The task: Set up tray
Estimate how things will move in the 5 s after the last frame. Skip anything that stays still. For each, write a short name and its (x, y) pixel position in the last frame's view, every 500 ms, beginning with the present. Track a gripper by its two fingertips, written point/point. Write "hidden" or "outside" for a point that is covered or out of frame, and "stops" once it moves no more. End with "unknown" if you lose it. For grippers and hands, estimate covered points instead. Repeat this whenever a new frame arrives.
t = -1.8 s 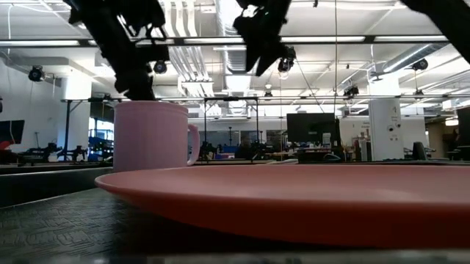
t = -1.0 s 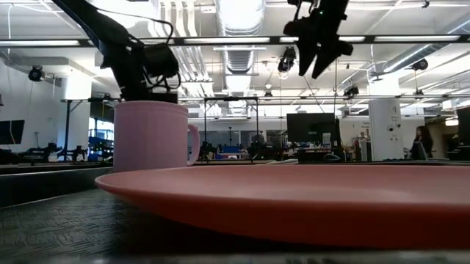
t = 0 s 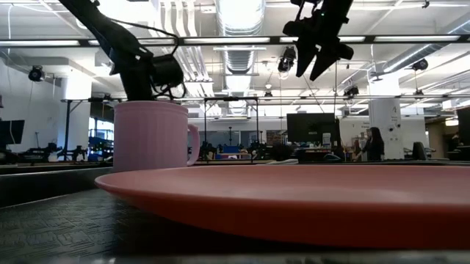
gray bowl: hidden hidden hidden hidden hidden (187, 101) (215, 46) (271, 20) (311, 66) (347, 103) (363, 109)
robot's left gripper: (158, 147)/(157, 152) (164, 135)/(163, 139) (162, 138)/(161, 144) (160, 154)/(160, 161) (159, 158)/(159, 159) (157, 150)/(157, 150) (204, 38)/(204, 38) (204, 7)/(204, 7) (215, 93)/(215, 93) (266, 77)/(231, 84) (233, 22)/(193, 24)
robot's right gripper: (295, 78)/(306, 81) (295, 78)/(306, 82) (296, 79)/(307, 82) (296, 79)/(307, 83) (296, 80)/(307, 83) (296, 79)/(307, 82) (303, 36)/(314, 45) (331, 19)/(346, 31) (334, 17)/(350, 30) (342, 35)/(358, 46) (340, 36)/(356, 47)

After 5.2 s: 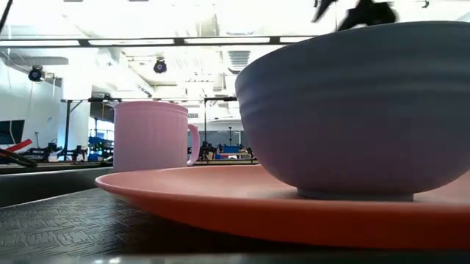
robot's left gripper: outside outside (113, 42)/(121, 24) (117, 54)/(126, 40) (114, 51)/(121, 36) (114, 52)/(121, 37) (115, 57)/(122, 44) (115, 60)/(123, 47) stops
robot's right gripper: (310, 30)/(324, 44) (246, 87)/(257, 94) (267, 115)/(272, 120) (324, 123)/(337, 127) (366, 151)/(385, 151) (368, 173)/(386, 172) (361, 172)/(373, 173) (362, 171)/(362, 171) (360, 118)/(360, 119) (396, 60)/(396, 60) (437, 30)/(437, 30)

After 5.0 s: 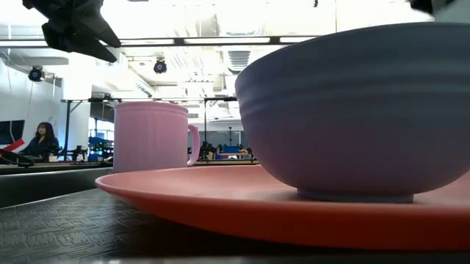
gray bowl: (363, 110) (361, 109) (361, 109) (361, 109) (361, 109) (361, 109) (361, 109) (347, 111) (329, 113) (311, 115) (310, 115)
coral plate: (323, 204) (323, 204) (323, 204) (323, 204) (323, 204) (323, 204) (323, 204) (311, 202) (295, 199) (279, 196) (274, 198)
robot's right gripper: (437, 30)/(437, 30) (439, 111)/(440, 111) (405, 148)/(406, 148) (408, 161)/(415, 163) (366, 120)/(385, 128) outside outside outside outside outside outside

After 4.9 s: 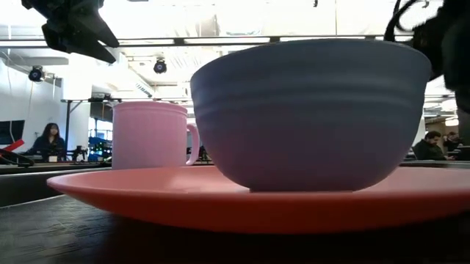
gray bowl: (310, 115) (310, 114) (316, 115) (336, 114) (325, 112) (300, 111) (292, 110) (292, 110) (292, 110) (291, 109) (286, 102)
coral plate: (274, 198) (274, 198) (281, 199) (302, 197) (310, 197) (310, 197) (310, 197) (310, 197) (310, 197) (309, 195) (307, 186)
pink mug: (153, 140) (153, 140) (156, 140) (168, 140) (173, 140) stops
black textured tray: (233, 216) (233, 216) (237, 216) (247, 215) (251, 215) stops
robot's left gripper: (115, 60)/(119, 48) (115, 60)/(119, 49) (115, 60)/(119, 49) (115, 60)/(119, 49) (115, 60)/(119, 49) (114, 60)/(118, 48) (110, 60)/(113, 46) (77, 72)/(67, 58) (61, 89)/(60, 89) (111, 146)/(111, 146) (134, 164)/(134, 164)
robot's right gripper: outside (469, 164)/outside outside outside (398, 126)/(396, 128) (358, 130)/(355, 132) (329, 126)/(333, 127) (280, 120)/(284, 121) (268, 112)/(270, 112) (271, 114)/(272, 114) (271, 115)/(272, 115)

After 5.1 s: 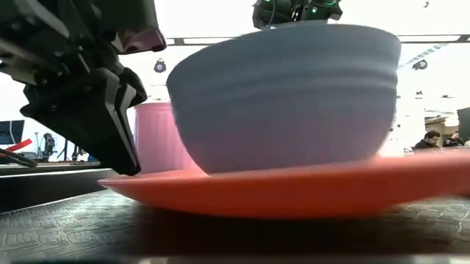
gray bowl: (285, 100) (286, 110) (292, 109) (304, 108) stops
coral plate: (307, 185) (305, 197) (311, 197) (322, 198) stops
robot's left gripper: (132, 169)/(132, 169) (127, 169)/(127, 169) (137, 172)/(137, 172) (98, 133)/(98, 133) (71, 69)/(71, 68) (58, 94)/(61, 89) (44, 119)/(47, 115) (47, 118)/(50, 114) (47, 120)/(50, 116) (48, 119)/(51, 115) (69, 110)/(73, 105)
robot's right gripper: (271, 116)/(272, 116) (271, 116)/(272, 116) (271, 117)/(273, 117) (268, 117)/(269, 118) (257, 118)/(259, 119) (241, 141)/(246, 138) (243, 159)/(248, 157) (246, 173)/(250, 170) (247, 172)/(249, 171) (246, 164)/(247, 164) (282, 110)/(283, 111)

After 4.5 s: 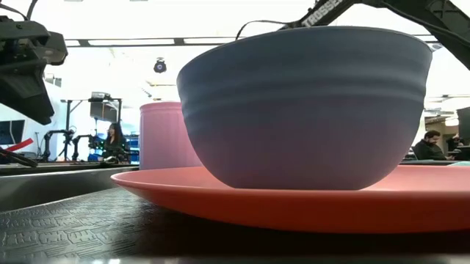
gray bowl: (304, 108) (304, 108) (304, 108) (304, 108) (304, 108) (304, 108) (289, 108) stops
coral plate: (322, 198) (322, 198) (322, 198) (322, 198) (322, 198) (322, 198) (311, 199) stops
plastic fork: hidden hidden hidden hidden (458, 161) (429, 166) (422, 168) stops
robot's left gripper: (48, 119)/(51, 115) (69, 110)/(73, 105) (72, 110)/(75, 107) (77, 104)/(80, 98) (75, 105)/(78, 100) (74, 106)/(77, 101) (74, 106)/(77, 101) (76, 102)/(78, 97) (112, 84)/(108, 83) (138, 135)/(135, 136) (149, 151)/(145, 154)
robot's right gripper: (246, 164)/(247, 164) (282, 110)/(283, 111) (364, 104)/(366, 105) (450, 143)/(454, 144) outside outside outside (410, 82)/(434, 79) (344, 69)/(355, 69) (340, 70)/(349, 70) (340, 70)/(349, 70)

